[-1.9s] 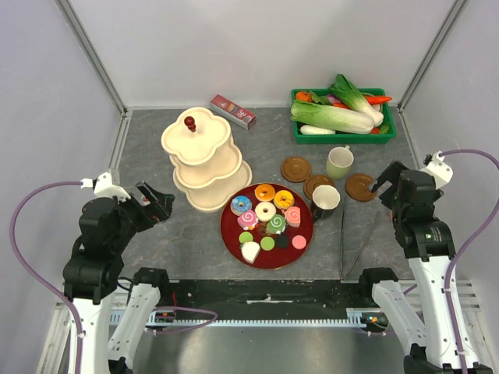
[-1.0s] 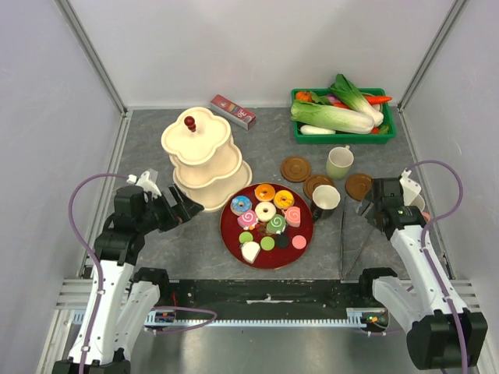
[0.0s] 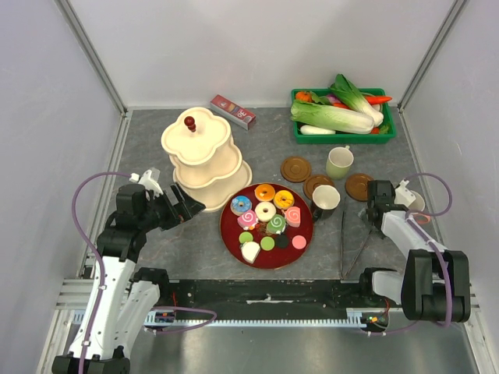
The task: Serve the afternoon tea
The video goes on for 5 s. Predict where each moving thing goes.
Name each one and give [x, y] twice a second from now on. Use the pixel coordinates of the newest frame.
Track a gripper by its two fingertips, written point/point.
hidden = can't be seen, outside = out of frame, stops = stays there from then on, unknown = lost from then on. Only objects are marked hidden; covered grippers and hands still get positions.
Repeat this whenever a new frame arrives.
metal tongs: [352, 238] [352, 238] [353, 222] [361, 192] [333, 174] [314, 176] [303, 178] [293, 180] [282, 182] stops
robot's left gripper: [184, 215]/[203, 206] [183, 215]/[202, 206] [177, 216]/[197, 207] [190, 204]/[206, 198] [264, 203]/[268, 211] [287, 200]/[287, 208] [294, 201]/[292, 208] [293, 202]/[292, 207] [289, 205]/[289, 209] [287, 207]/[287, 211] [287, 208]/[287, 211]
robot's right gripper: [367, 219]/[380, 231] [372, 225]/[374, 227] [374, 224]/[374, 224] [393, 181]/[393, 181] [346, 151]/[346, 151] [318, 147]/[318, 147] [283, 155]/[283, 155] [288, 152]/[288, 152] [286, 153]/[286, 153] [282, 155]/[282, 155] [281, 155]/[283, 156]

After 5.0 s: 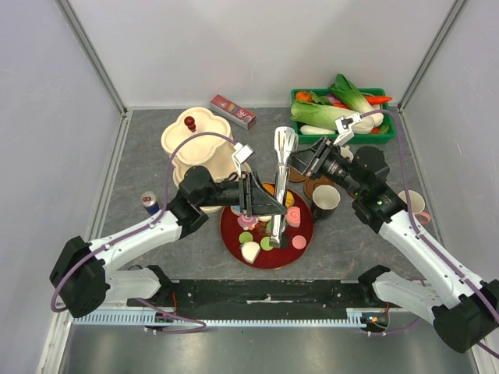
metal tongs: [281, 185] [278, 188] [263, 203] [232, 227] [223, 232] [226, 234] [227, 234] [229, 232] [228, 231] [225, 231] [220, 232]
robot's left gripper: [287, 208]/[287, 211] [284, 211]/[285, 213] [255, 219]/[264, 218] [223, 242]/[233, 242] [211, 242]/[223, 243] [213, 243]/[226, 244] [216, 241]/[228, 243] [215, 239]/[229, 242] [222, 240]/[232, 242] [218, 240]/[226, 240] [213, 241]/[221, 240]
robot's right gripper: [281, 156]/[283, 156] [288, 146]/[301, 153] [331, 165]/[353, 177] [336, 185]/[362, 195] [337, 190]/[364, 198] stops

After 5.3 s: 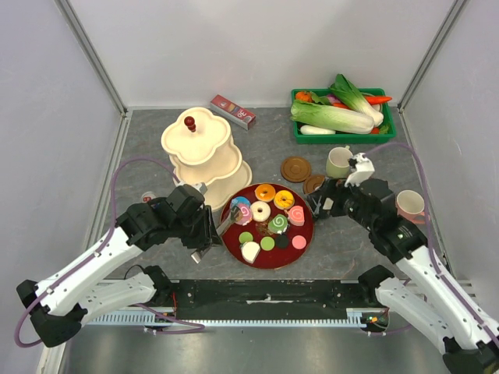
metal tongs: [217, 233] [207, 233] [194, 229] [186, 225] [188, 216] [189, 209] [188, 206] [188, 207] [187, 210] [190, 216] [197, 224]
pink swirl roll cake: [242, 214] [226, 213] [203, 205] [189, 197] [186, 192] [184, 188] stops
robot's left gripper: [213, 244]/[220, 243] [203, 244]/[210, 242] [186, 234]/[193, 230] [187, 236]/[194, 232] [191, 228]/[196, 223] [193, 218]/[197, 213] [193, 215]/[197, 210] [190, 218]/[195, 211] [187, 222]/[195, 212] [191, 232]/[199, 224] [196, 235]/[204, 229]
robot's right gripper: [305, 196]/[328, 194] [289, 198]/[308, 193] [298, 191]/[321, 189] [302, 189]/[326, 187] [305, 187]/[329, 186] [307, 185]/[331, 185] [310, 184]/[334, 184] [316, 181]/[341, 183] [317, 180]/[342, 182] stops

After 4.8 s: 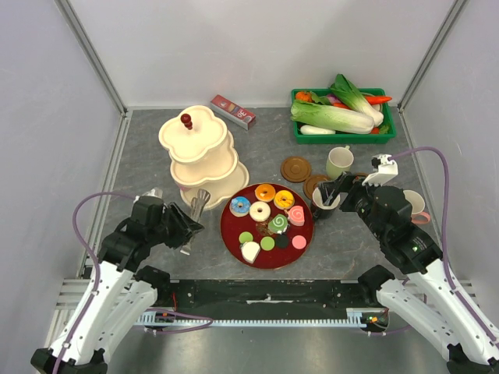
metal tongs: [194, 221] [203, 229] [211, 237] [218, 242] [223, 245] [225, 247] [231, 255] [236, 257] [237, 254] [232, 247] [215, 228]
white cake slice: [250, 252] [250, 252] [250, 252] [250, 252] [250, 252] [251, 252] [253, 253] [254, 253] [256, 249] [255, 240] hidden
robot's left gripper: [194, 234]/[202, 227] [200, 241]/[208, 237] [203, 249]/[212, 245] [210, 254]/[220, 252] [213, 252]/[225, 252] [210, 257]/[224, 258] [217, 262]/[231, 266] [220, 262]/[233, 268] [224, 259]/[235, 265] [221, 254]/[231, 258] [209, 233]/[220, 233]

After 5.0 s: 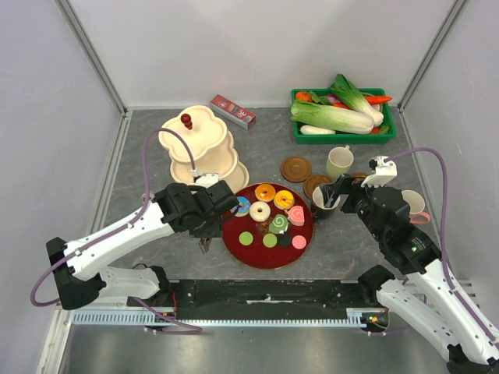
metal tongs: [214, 226] [203, 216] [204, 216] [216, 219] [239, 223] [254, 227] [261, 230] [264, 232] stops
robot's left gripper: [205, 233]/[215, 232] [197, 225]/[205, 224] [202, 224]/[207, 223] [214, 230]/[219, 229] [231, 234]/[242, 234] [244, 235]/[257, 239] [245, 237]/[260, 243] [250, 238]/[264, 245] [253, 240]/[265, 248] stops

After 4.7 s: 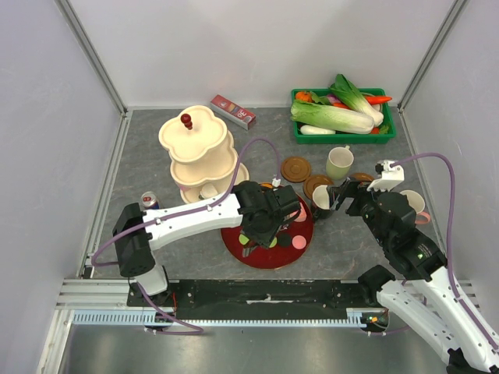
metal tongs: [268, 233] [262, 231] [254, 224] [241, 210] [236, 197] [232, 193] [231, 194] [229, 195] [228, 196] [231, 196] [246, 195]
robot's left gripper: [253, 240]/[263, 246] [253, 238]/[262, 243] [238, 229]/[247, 233] [227, 209]/[236, 211] [231, 200]/[239, 202] [227, 200]/[236, 202] [223, 205]/[231, 206] [217, 205]/[228, 207] [215, 205]/[228, 207] [217, 204]/[230, 205] [240, 204]/[252, 207]

